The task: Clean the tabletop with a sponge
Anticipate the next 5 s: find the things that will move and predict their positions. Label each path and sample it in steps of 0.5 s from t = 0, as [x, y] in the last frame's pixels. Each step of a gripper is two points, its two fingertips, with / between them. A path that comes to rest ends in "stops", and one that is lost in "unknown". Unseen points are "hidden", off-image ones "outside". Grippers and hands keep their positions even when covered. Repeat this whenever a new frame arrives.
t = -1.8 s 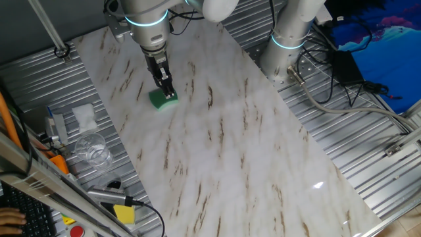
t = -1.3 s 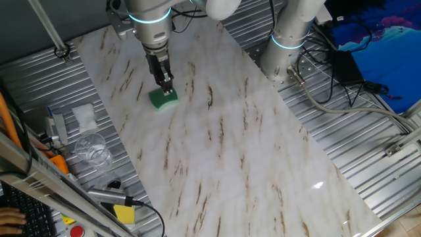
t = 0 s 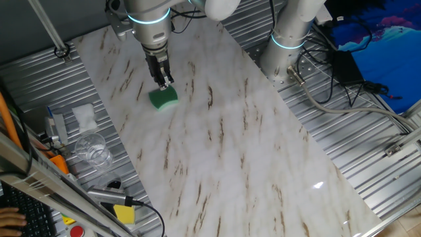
gripper: [163, 87]/[163, 87] [163, 87]/[163, 87] [163, 87]/[163, 87] [163, 87]/[163, 87] [163, 88]/[163, 88] [157, 88]/[157, 88] [150, 86]/[150, 86] stops

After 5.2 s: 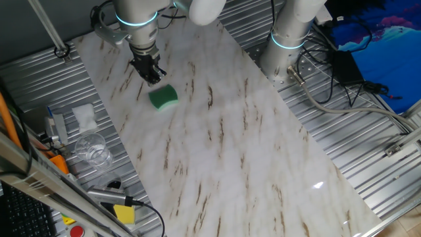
gripper: [151, 85]/[151, 85] [151, 81]/[151, 81] [150, 73]/[150, 73] [148, 76]/[148, 76] [145, 82]/[145, 82] [144, 85]/[144, 85] [145, 87]/[145, 87] stops

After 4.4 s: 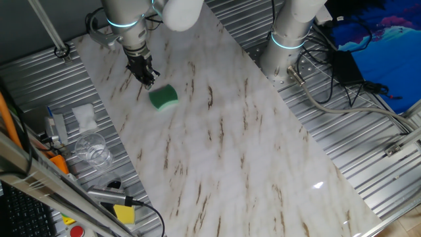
gripper: [148, 88]/[148, 88] [148, 87]/[148, 87] [148, 87]/[148, 87] [148, 87]/[148, 87] [151, 94]/[146, 89] [155, 104]/[146, 91] stops

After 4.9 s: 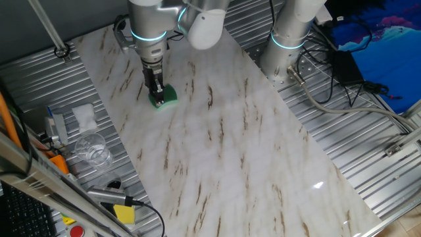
gripper: [158, 104]/[152, 93] [156, 102]/[155, 99] [155, 103]/[154, 101] [155, 106]/[154, 104] [154, 109]/[153, 107] [155, 109]/[153, 107] [155, 110]/[152, 106] [159, 112]/[148, 101] [158, 105]/[146, 93] [157, 104]/[146, 93] [156, 103]/[149, 96]

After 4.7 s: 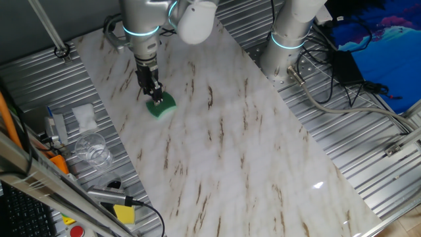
gripper: [157, 104]/[146, 93] [155, 103]/[149, 96] [153, 100]/[152, 100] [154, 101]/[154, 101] [155, 102]/[155, 102] [155, 102]/[155, 102] [155, 102]/[155, 102] [155, 102]/[155, 102] [155, 102]/[155, 102] [155, 102]/[155, 102] [160, 101]/[160, 101]

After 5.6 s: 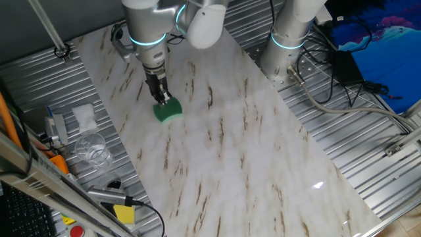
green sponge: [168, 111] [168, 112] [167, 112] [167, 112] [167, 112] [167, 113] [168, 114] [168, 116] [168, 118] stops
gripper: [162, 106]/[162, 106] [162, 114]/[162, 114] [162, 115]/[162, 115] [160, 110]/[158, 107] [163, 109]/[157, 102] [165, 112]/[157, 102] [166, 116]/[160, 107] [164, 118]/[163, 116] stops

